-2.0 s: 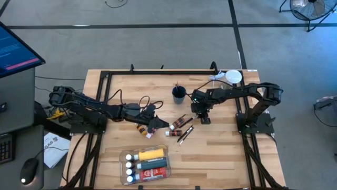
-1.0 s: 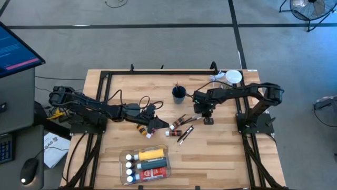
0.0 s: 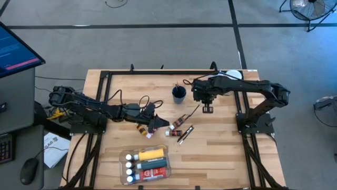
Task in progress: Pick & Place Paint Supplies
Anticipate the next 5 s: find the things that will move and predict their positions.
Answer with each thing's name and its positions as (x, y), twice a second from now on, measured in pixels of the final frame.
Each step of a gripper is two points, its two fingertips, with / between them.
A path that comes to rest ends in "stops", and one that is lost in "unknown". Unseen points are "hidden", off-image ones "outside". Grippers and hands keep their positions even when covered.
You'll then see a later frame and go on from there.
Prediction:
thin dark paintbrush: (192, 113) (192, 114) (193, 116) (193, 118) (193, 119) (193, 121) (193, 123) stops
robot's right gripper: (204, 101)/(204, 101) (205, 103)/(205, 103) (204, 108)/(204, 108) (204, 113)/(204, 113) (205, 116)/(205, 116) (206, 119)/(206, 119) (204, 120)/(204, 119) (203, 122)/(203, 119) (202, 123)/(201, 120) (203, 125)/(202, 122) (203, 123)/(203, 123)

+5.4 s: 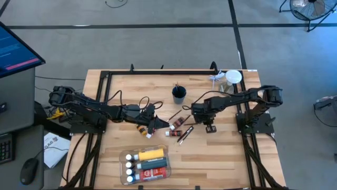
thin dark paintbrush: (194, 123) (196, 122) (198, 119) (199, 110) (195, 96) (192, 92) (190, 92) (188, 91) (189, 94) (192, 99) (189, 96)
robot's left gripper: (169, 125)/(169, 125) (169, 125)/(169, 125) (169, 124)/(169, 124) (169, 124)/(169, 124) (169, 123)/(169, 123) (168, 126)/(168, 126) (168, 129)/(168, 129) (168, 129)/(168, 129) (168, 129)/(168, 129) (168, 128)/(168, 128) (167, 133)/(167, 133)
robot's right gripper: (205, 123)/(205, 123) (209, 121)/(209, 121) (209, 118)/(209, 118) (211, 110)/(211, 110) (208, 93)/(208, 93) (198, 91)/(198, 91) (196, 91)/(196, 91) (196, 93)/(196, 93) (202, 90)/(202, 90) (203, 101)/(203, 101) (195, 100)/(195, 100)

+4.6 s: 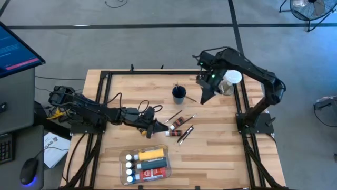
thin dark paintbrush: (192, 100) (188, 95) (185, 92) (182, 92) (181, 91) (180, 90) stops
robot's left gripper: (168, 128)/(168, 128) (166, 132)/(166, 132) (160, 128)/(160, 128) (158, 133)/(158, 133) (157, 136)/(157, 136) (157, 136)/(157, 136) (159, 130)/(159, 130) (161, 122)/(161, 122) (163, 110)/(163, 110) (162, 98)/(162, 98) (170, 106)/(170, 106)
robot's right gripper: (202, 103)/(202, 103) (194, 98)/(194, 98) (193, 94)/(193, 94) (188, 93)/(188, 93) (187, 92)/(187, 92) (184, 89)/(188, 92) (182, 89)/(185, 91) (203, 106)/(203, 103) (212, 116)/(211, 112) (219, 107)/(219, 103) (205, 105)/(205, 101)

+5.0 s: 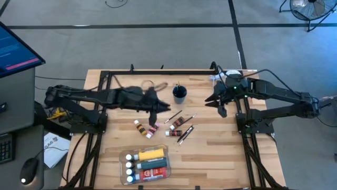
robot's left gripper: (170, 106)/(170, 106) (164, 114)/(164, 114) (166, 113)/(166, 113) (167, 113)/(167, 113) (167, 113)/(167, 113) (167, 111)/(167, 111) stops
robot's right gripper: (205, 105)/(205, 101) (203, 116)/(203, 112) (203, 117)/(201, 113) (200, 114)/(199, 111) (190, 111)/(190, 108) (199, 110)/(199, 110) (199, 113)/(199, 113) (196, 110)/(196, 110) (199, 124)/(201, 126) (194, 109)/(198, 114) (191, 114)/(195, 119)

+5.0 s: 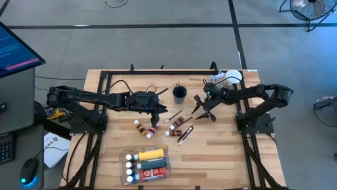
brown-handled paintbrush: (188, 121) (188, 121) (188, 121) (188, 121) (188, 121) (189, 121) (188, 122) (188, 122) (189, 115) (190, 112) (191, 112)
robot's right gripper: (191, 114)/(195, 119) (192, 117)/(196, 121) (193, 115)/(196, 119) (195, 115)/(198, 118) (197, 116)/(199, 118) (198, 117)/(198, 117) (196, 116)/(196, 116) (196, 115)/(196, 115) (196, 106)/(196, 106) (199, 107)/(199, 107) (199, 107)/(199, 107)

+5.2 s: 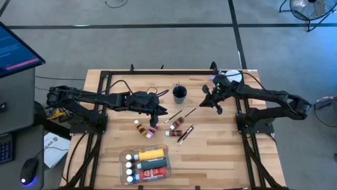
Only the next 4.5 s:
brown-handled paintbrush: (192, 111) (195, 109) (195, 109) (195, 98) (192, 87) (180, 84) (177, 90) (171, 114) (165, 114) (162, 107)
robot's left gripper: (167, 111)/(167, 111) (167, 111)/(167, 111) (167, 111)/(167, 111) (167, 111)/(167, 111) (167, 111)/(167, 111) (167, 112)/(167, 112) (167, 114)/(167, 114) (167, 114)/(167, 114) (167, 114)/(167, 114) (153, 103)/(153, 103)
robot's right gripper: (199, 106)/(199, 106) (200, 103)/(200, 103) (200, 104)/(200, 104) (197, 95)/(197, 95) (196, 79)/(196, 79) (179, 78)/(179, 78) (183, 86)/(183, 86) (184, 87)/(184, 87) (183, 91)/(183, 91) (190, 102)/(190, 102)

